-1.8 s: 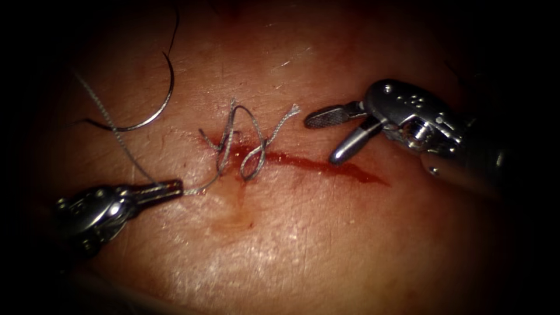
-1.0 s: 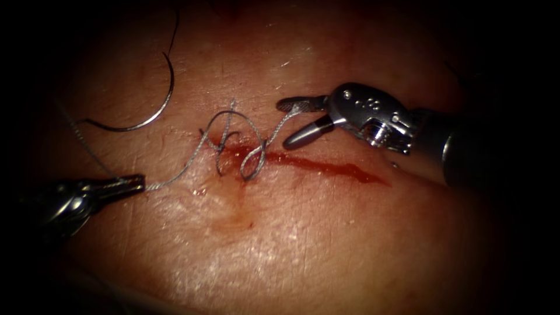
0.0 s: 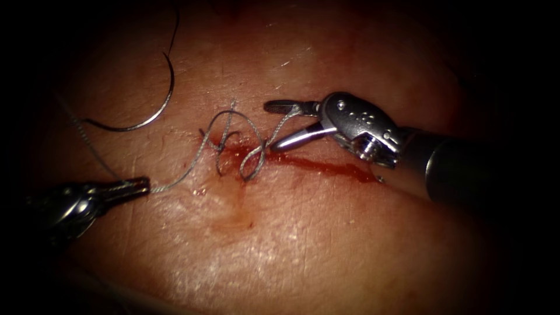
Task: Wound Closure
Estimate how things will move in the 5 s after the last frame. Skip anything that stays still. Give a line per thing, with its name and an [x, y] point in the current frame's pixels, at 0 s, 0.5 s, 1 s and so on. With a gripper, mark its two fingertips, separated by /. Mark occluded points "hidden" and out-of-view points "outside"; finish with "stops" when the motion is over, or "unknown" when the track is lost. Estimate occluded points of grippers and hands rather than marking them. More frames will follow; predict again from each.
grey braided suture thread: [201, 149] [201, 152] [201, 150] [215, 133] [232, 113] [249, 92] [255, 118] [263, 136] [262, 145] [262, 151] [262, 145]
left gripper: [149, 183]/[150, 189] [149, 183]/[150, 189] [150, 183]/[150, 189] [162, 144]/[163, 150] [178, 96]/[179, 102] [193, 48]/[195, 54] outside outside outside outside [250, 37]/[251, 42]
right gripper: [265, 107]/[273, 148] [265, 109]/[275, 150] [283, 109]/[293, 150] [285, 120]/[292, 150] [281, 134]/[285, 151] [277, 147]/[278, 152] [250, 226]/[251, 232] [236, 261]/[236, 266] outside outside [236, 150]/[232, 184]

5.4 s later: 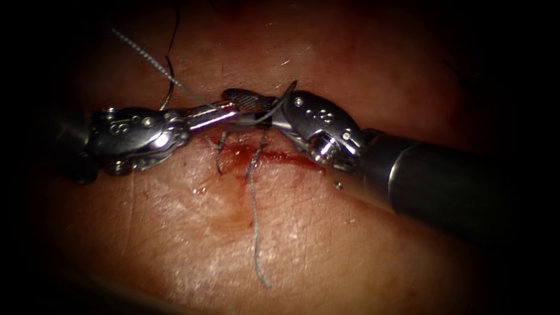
grey braided suture thread: [251, 147] [245, 149] [244, 158] [243, 163] [243, 164] [240, 168] [239, 169] [237, 171] [233, 170] [228, 167] [223, 164]
left gripper: [235, 107]/[237, 113] [235, 137]/[236, 144] [237, 148]/[238, 154] [235, 160]/[237, 165] [244, 163]/[245, 168] [231, 167]/[232, 173] [227, 165]/[228, 171] stops
right gripper: [224, 94]/[227, 116] [239, 83]/[237, 90] [247, 114]/[257, 135] [234, 143]/[255, 177] [230, 174]/[260, 210] [232, 142]/[261, 182] [233, 155]/[261, 194] [230, 193]/[260, 225] [230, 222]/[258, 245] [231, 233]/[248, 246] [233, 244]/[238, 247]

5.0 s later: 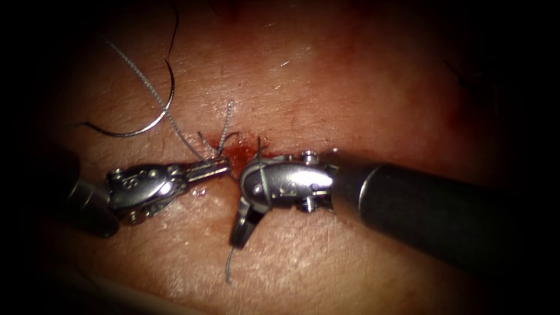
grey braided suture thread: [223, 164] [203, 164] [210, 179] [203, 198] [204, 206] [210, 206] [212, 204] [212, 202] stops
left gripper: [228, 162]/[229, 168] [216, 198]/[217, 203] [199, 242]/[200, 249] [169, 288]/[169, 294] [166, 308]/[167, 313] [181, 312]/[182, 314] [178, 311]/[179, 314] [177, 311]/[178, 314] [179, 311]/[180, 314] stops
right gripper: [233, 244]/[238, 247] [258, 168]/[263, 173] [263, 130]/[266, 135] [279, 107]/[280, 112] [287, 90]/[288, 96] [290, 78]/[290, 84] [315, 113]/[314, 144] [305, 118]/[301, 161] [273, 102]/[265, 144] [265, 102]/[259, 128] [274, 104]/[272, 110]

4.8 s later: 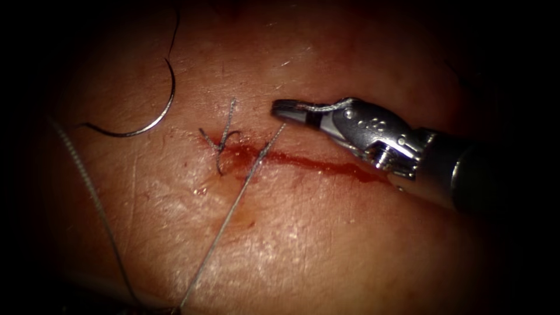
grey braided suture thread: [210, 199] [210, 199] [206, 201] [202, 201] [207, 201] [220, 191] [234, 170] [253, 147] [273, 127] [266, 128] [259, 129]
left gripper: [179, 311]/[180, 314] [186, 312]/[187, 314] [172, 309]/[173, 314] [162, 307]/[163, 313] [159, 306]/[160, 312] outside outside [259, 156]/[259, 163] [284, 107]/[284, 113] [280, 127]/[279, 133] [263, 139]/[262, 145]
right gripper: [274, 105]/[272, 111] [275, 102]/[273, 108] [271, 103]/[270, 110] [270, 105]/[269, 111] [306, 75]/[301, 95] [336, 45]/[322, 88] [275, 90]/[258, 137] [232, 137]/[219, 173] [219, 176]/[217, 182] [223, 160]/[221, 167] [251, 140]/[247, 145]

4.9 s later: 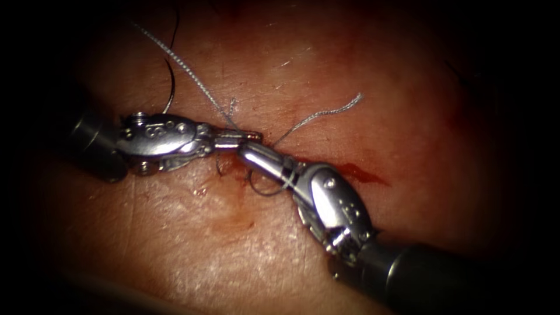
grey braided suture thread: [259, 129] [258, 128] [261, 129] [267, 127] [264, 125] [260, 122] [255, 121] [249, 121] [252, 118] [263, 124] [264, 139]
left gripper: [262, 136]/[261, 143] [268, 148]/[268, 153] [283, 139]/[283, 145] [307, 141]/[306, 147] [303, 144]/[302, 150] [298, 148]/[298, 153] [286, 143]/[286, 149] [260, 127]/[260, 133] [252, 88]/[252, 94] [270, 38]/[270, 43] [285, 21]/[285, 26]
right gripper: [242, 147]/[239, 151] [283, 114]/[278, 120] [318, 111]/[283, 128] [343, 127]/[311, 136] [336, 113]/[302, 122] [330, 100]/[293, 108] [313, 96]/[282, 103] [281, 107]/[266, 113] [256, 136]/[251, 140] [241, 192]/[236, 196] [229, 227]/[224, 231]

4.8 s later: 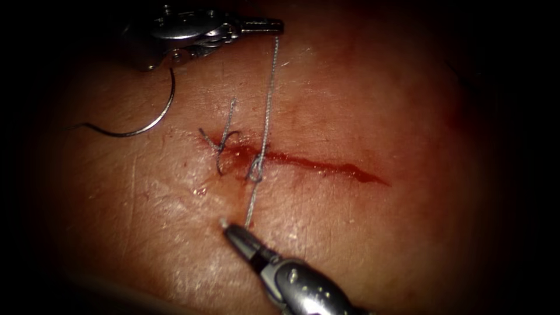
grey braided suture thread: [263, 139] [264, 138] [265, 136] [264, 138] [262, 143] [260, 145] [257, 141] [251, 139] [251, 139] [256, 125] [254, 118]
left gripper: [283, 25]/[283, 30] [289, 15]/[289, 19] [296, 5]/[296, 8] [292, 2]/[292, 5] [278, 6]/[278, 12] [274, 9]/[274, 16] [281, 10]/[281, 18] [286, 13]/[286, 20] [288, 16]/[288, 23] [284, 19]/[284, 26] [231, 3]/[231, 10]
right gripper: [231, 225]/[226, 229] [226, 231]/[221, 236] [221, 238]/[216, 242] [234, 199]/[223, 212] [269, 109]/[242, 138] [261, 80]/[229, 115] [238, 85]/[207, 119] [225, 91]/[195, 125] [209, 117]/[196, 134] [207, 119]/[194, 141] [217, 116]/[194, 156]

